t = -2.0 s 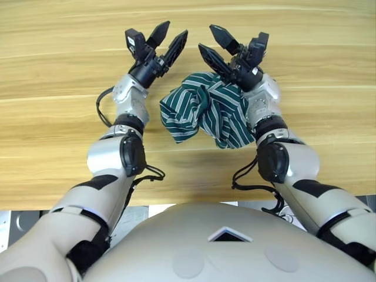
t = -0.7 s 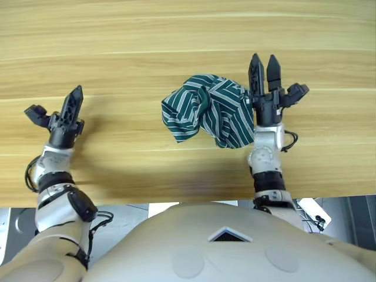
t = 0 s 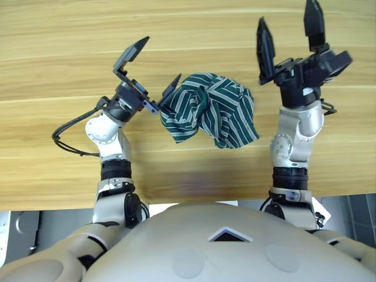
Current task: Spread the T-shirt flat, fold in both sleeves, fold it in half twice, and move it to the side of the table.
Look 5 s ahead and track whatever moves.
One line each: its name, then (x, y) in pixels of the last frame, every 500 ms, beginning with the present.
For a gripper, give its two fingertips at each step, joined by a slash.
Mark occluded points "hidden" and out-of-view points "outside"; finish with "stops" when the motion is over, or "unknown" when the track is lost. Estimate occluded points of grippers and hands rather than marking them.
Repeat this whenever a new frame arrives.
green striped T-shirt: (210, 110) (210, 110) (208, 111) (199, 117) (189, 117) (186, 115) (184, 113) (182, 112) (182, 112) (185, 107) (193, 118)
left gripper: (149, 36)/(181, 73) (168, 80)/(178, 114) (176, 101)/(172, 127) (131, 90)/(129, 114) (117, 92)/(122, 119) (122, 107)/(123, 133) (126, 121)/(123, 148) (130, 133)/(124, 157) (132, 136)/(128, 147) (131, 124)/(130, 127) (108, 93)/(105, 100)
right gripper: (311, 0)/(262, 16) (293, 50)/(258, 90) (242, 92)/(235, 121) (267, 78)/(260, 108) (287, 55)/(270, 88) (266, 86)/(256, 111) (246, 118)/(241, 134) (229, 144)/(229, 153) (228, 148)/(229, 152) (238, 125)/(239, 130) (299, 83)/(300, 89)

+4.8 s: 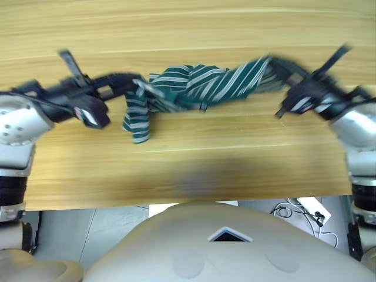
green striped T-shirt: (194, 91) (191, 157) (163, 32) (189, 39) (192, 72) (189, 83) (192, 85) (196, 90) (201, 96) stops
left gripper: (142, 77)/(141, 82) (56, 118)/(52, 126) outside (127, 76)/(128, 80) (139, 118)/(139, 124) (141, 124)/(146, 140) (129, 95)/(139, 117) (127, 82)/(136, 103) (133, 82)/(140, 102) (131, 77)/(134, 95) (105, 78)/(107, 93)
right gripper: (269, 57)/(269, 62) (344, 122)/(347, 130) outside (265, 73)/(266, 76) (255, 111)/(255, 118) (256, 93)/(248, 113) (256, 78)/(245, 108) (225, 84)/(221, 115) (180, 84)/(183, 115) (167, 82)/(172, 113) (165, 80)/(169, 111)

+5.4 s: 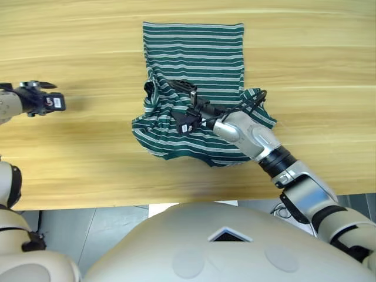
green striped T-shirt: (199, 99) (198, 103) (197, 114) (196, 118) (195, 118) (194, 119) (194, 119) (195, 119) (196, 119) (196, 118) (199, 117)
left gripper: (58, 86)/(63, 100) (118, 82)/(123, 102) (146, 112)/(144, 131) (125, 116)/(126, 137) (97, 111)/(102, 135) (100, 121)/(104, 140) (112, 134)/(112, 147) (120, 141)/(119, 148) (123, 142)/(122, 145) (125, 133)/(124, 136) (141, 122)/(141, 125)
right gripper: (166, 81)/(171, 112) (173, 96)/(177, 126) (184, 68)/(176, 109) (206, 42)/(190, 85) (231, 20)/(208, 62) (234, 17)/(211, 58) (233, 19)/(210, 59) (231, 22)/(209, 62) (229, 27)/(208, 66) (227, 29)/(206, 68) (225, 28)/(205, 68)

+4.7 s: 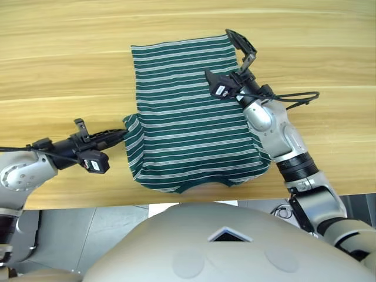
left gripper: (128, 130)/(128, 134) (149, 116)/(149, 119) (164, 124)/(163, 127) (170, 131)/(169, 136) (178, 120)/(175, 137) (180, 113)/(179, 130) (179, 111)/(179, 128) stops
right gripper: (226, 29)/(205, 69) (225, 27)/(204, 67) (226, 27)/(204, 66) (227, 24)/(204, 66) (308, 43)/(281, 81) (306, 115)/(296, 142) (277, 120)/(275, 133) (278, 122)/(278, 128) (276, 114)/(277, 118) (248, 129)/(249, 133) (230, 133)/(231, 137)

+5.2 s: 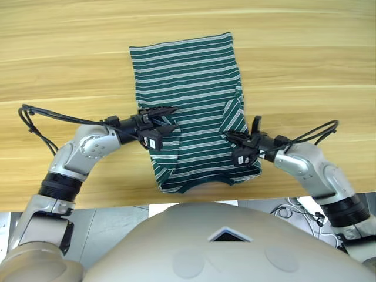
green striped T-shirt: (193, 114) (191, 114) (191, 114) (191, 114) (191, 114) (191, 115) (193, 120) (196, 133) (189, 94) (190, 83) (193, 83)
left gripper: (179, 108)/(178, 126) (179, 110)/(179, 129) (172, 124)/(172, 149) (155, 161)/(151, 187) (166, 171)/(159, 191) (165, 178)/(159, 186) (157, 177)/(154, 181) (150, 185)/(148, 190) (135, 59)/(132, 66) (153, 41)/(151, 48) outside
right gripper: (224, 133)/(226, 137) (222, 126)/(222, 135) (241, 109)/(238, 131) (262, 158)/(265, 181) (251, 161)/(253, 176) (248, 172)/(250, 176) (250, 179)/(252, 183) (255, 190)/(258, 195) (247, 69)/(249, 74) (244, 58)/(243, 64) (241, 65)/(240, 77)

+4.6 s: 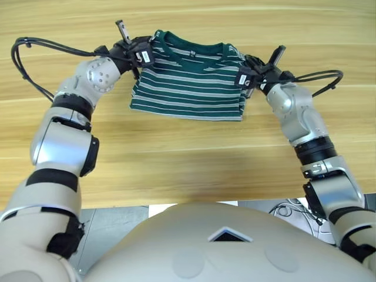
green striped T-shirt: (190, 80) (194, 84) (198, 87) (201, 90) (201, 111) (201, 133) (201, 128) (201, 117) (201, 113) stops
left gripper: (156, 38)/(154, 45) outside outside outside outside (78, 0)/(96, 0) (106, 52)/(116, 60) (140, 118)/(142, 134) (157, 143)/(154, 163) (163, 142)/(159, 161) (167, 140)/(162, 159)
right gripper: (243, 56)/(241, 62) (240, 67)/(239, 80) (237, 78)/(237, 99) (233, 89)/(235, 117) (196, 81)/(198, 112) (158, 73)/(161, 106) (182, 106)/(186, 139) (221, 148)/(226, 182) (236, 162)/(240, 195) (235, 156)/(238, 189) (230, 144)/(233, 177)

